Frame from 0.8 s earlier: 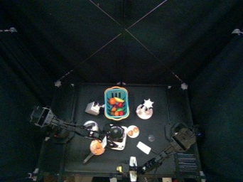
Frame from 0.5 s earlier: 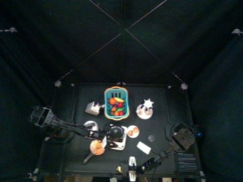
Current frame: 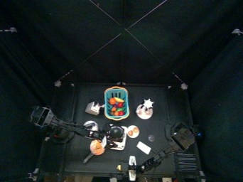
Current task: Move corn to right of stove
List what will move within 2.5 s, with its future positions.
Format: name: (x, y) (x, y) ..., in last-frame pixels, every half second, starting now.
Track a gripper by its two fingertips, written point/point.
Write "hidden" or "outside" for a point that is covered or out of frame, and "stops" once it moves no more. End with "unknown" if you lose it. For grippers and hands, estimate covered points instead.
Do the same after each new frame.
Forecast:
yellow toy corn: (119, 168) (125, 155) (129, 152) (132, 149) stops
robot's right gripper: (123, 173)/(123, 165) (127, 161)/(130, 154) (127, 155)/(132, 150) (130, 152)/(137, 150) stops

